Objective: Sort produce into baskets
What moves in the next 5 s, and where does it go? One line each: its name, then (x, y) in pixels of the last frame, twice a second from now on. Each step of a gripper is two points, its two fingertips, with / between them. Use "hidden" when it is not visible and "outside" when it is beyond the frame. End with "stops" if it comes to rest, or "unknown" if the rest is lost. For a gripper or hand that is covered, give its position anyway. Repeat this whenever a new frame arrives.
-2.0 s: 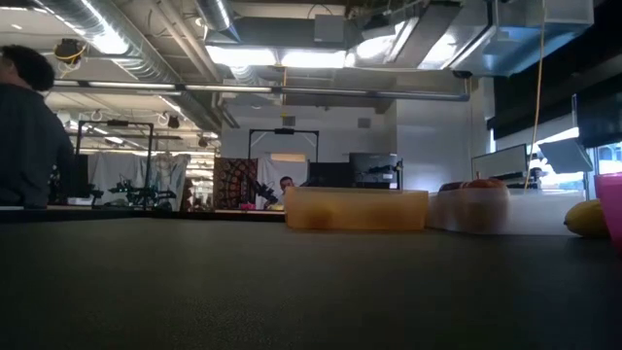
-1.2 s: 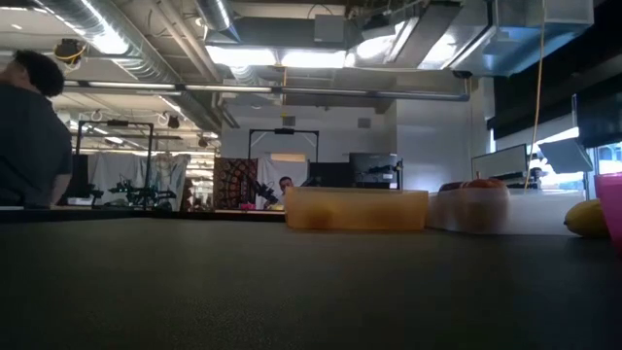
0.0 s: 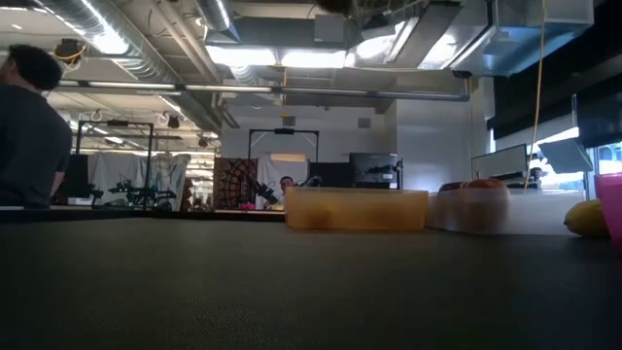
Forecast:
dark red round fruit: (333, 1) (407, 73) (475, 139) (517, 172) (519, 196) (515, 206) (506, 209) (500, 209) stops
right gripper: outside (394, 71)/(417, 75) (467, 141)/(485, 142) (512, 183)/(524, 175) (515, 205)/(527, 198) (513, 214)/(530, 207) (522, 186)/(534, 179) (549, 176)/(546, 165) (584, 193)/(568, 175) (583, 215)/(577, 197) (590, 246)/(578, 229)

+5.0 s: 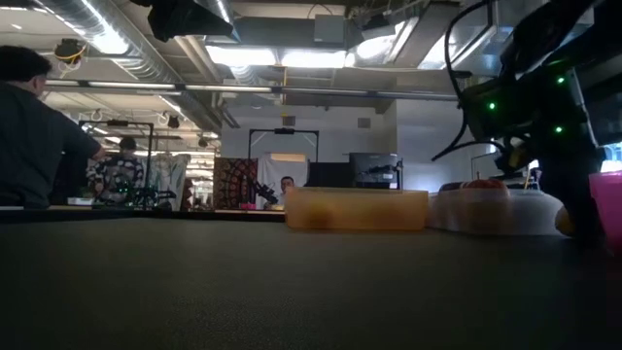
yellow lemon: (583, 220) (588, 220) (555, 185) (465, 147) (411, 152) (399, 187) (398, 202) (395, 210) (393, 216) stops
left gripper: (233, 30)/(227, 32) (233, 30)/(227, 32) (233, 30)/(227, 32) (233, 30)/(227, 32) (233, 30)/(227, 32) (233, 30)/(227, 32) (233, 30)/(227, 32) (234, 27)/(231, 15) (236, 29)/(233, 15) (221, 42)/(216, 39) (187, 63)/(183, 60)
right gripper: (590, 246)/(578, 229) (600, 245)/(586, 230) (557, 198)/(558, 189) (456, 155)/(474, 145) (397, 158)/(422, 150) (384, 189)/(407, 185) (383, 202)/(409, 197) (383, 171)/(405, 167) (399, 126)/(412, 127) (429, 86)/(435, 92) (440, 72)/(446, 78)

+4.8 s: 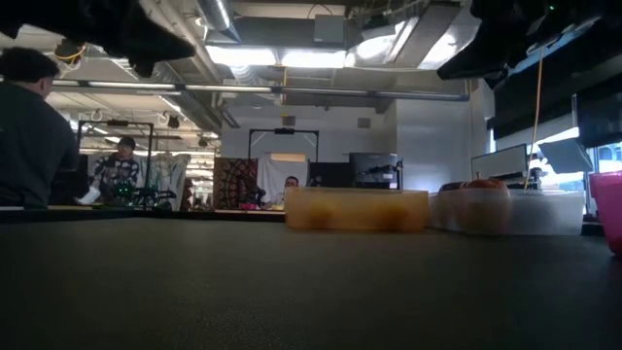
left gripper: (195, 52)/(191, 49) (175, 81)/(171, 78) (163, 97)/(160, 94) (164, 94)/(160, 91) (163, 91)/(159, 88) (161, 90)/(157, 87) (157, 78)/(154, 75) (157, 74)/(154, 71) (151, 71)/(147, 68) stops
right gripper: (437, 73)/(443, 79) (445, 71)/(450, 78) (455, 75)/(460, 82) (471, 88)/(474, 95) (487, 86)/(489, 92) (490, 93)/(493, 99) stops

